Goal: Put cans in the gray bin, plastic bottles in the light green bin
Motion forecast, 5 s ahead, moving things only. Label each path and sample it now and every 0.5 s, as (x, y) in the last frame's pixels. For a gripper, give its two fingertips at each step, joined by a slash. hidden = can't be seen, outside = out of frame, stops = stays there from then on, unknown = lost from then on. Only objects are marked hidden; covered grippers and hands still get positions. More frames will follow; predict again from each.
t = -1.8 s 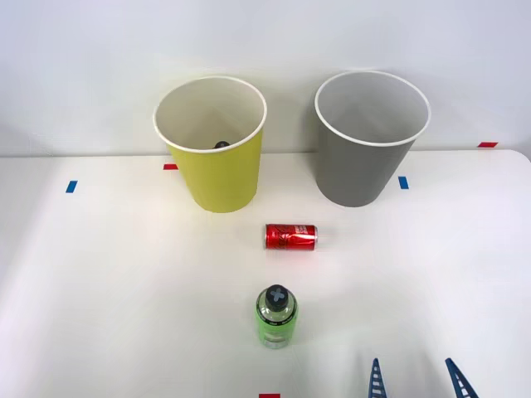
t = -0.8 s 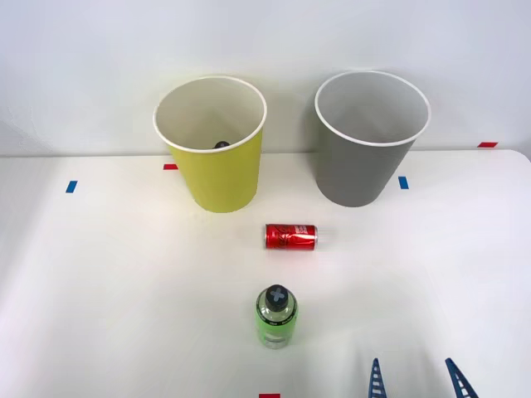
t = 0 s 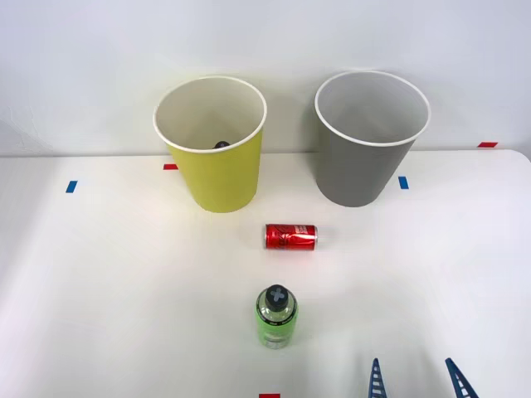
plastic bottle with green label: (276, 318) (276, 318) (276, 318) (276, 318) (276, 318) (276, 318) (275, 316) (274, 313) (274, 313) (274, 313) (273, 304)
robot's right gripper: (379, 363)/(446, 363) (379, 363)/(446, 363) (376, 368)/(443, 358) (349, 392)/(411, 362) (321, 379)/(376, 338) (301, 363)/(351, 318) (274, 334)/(322, 289) (256, 328)/(301, 281) (237, 318)/(282, 272) (239, 307)/(272, 274) (256, 295)/(264, 287)

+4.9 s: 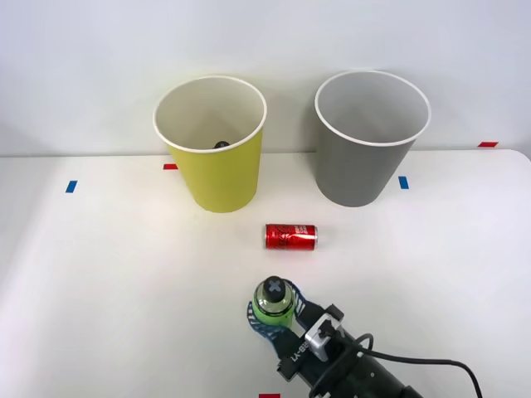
plastic bottle with green label: (273, 308) (276, 277) (260, 214) (243, 149) (217, 72) (198, 47) (193, 36) (212, 88) (225, 137) (226, 152) (227, 165)
amber bottle with black cap: (223, 170) (223, 170) hidden hidden hidden (223, 170) (223, 170) (220, 165) (217, 162) (213, 163) (211, 164)
robot's right gripper: (255, 296)/(263, 288) (259, 268)/(268, 261) (250, 204)/(259, 198) (226, 136)/(237, 131) (195, 52)/(207, 48) (169, 9)/(181, 7) (177, 13)/(187, 11) (164, 26)/(212, 13) (172, 27)/(229, 10) (204, 38)/(262, 17) (257, 97)/(315, 80)

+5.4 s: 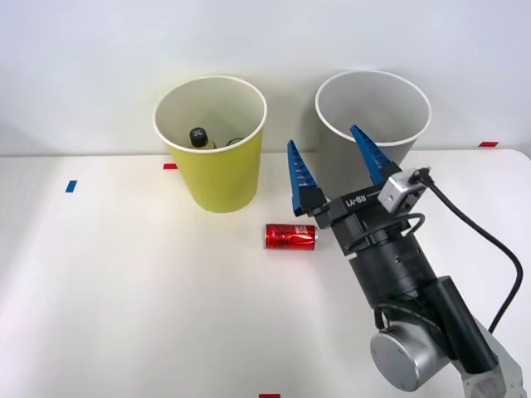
robot's right gripper: (294, 143)/(351, 129) (323, 188)/(381, 173) (350, 220)/(408, 208) (373, 247)/(432, 240) (379, 278)/(435, 274) (370, 301)/(428, 292) (378, 317)/(440, 306) (381, 326)/(445, 316) (389, 343)/(454, 336) (385, 359)/(450, 353) (385, 361)/(451, 354)

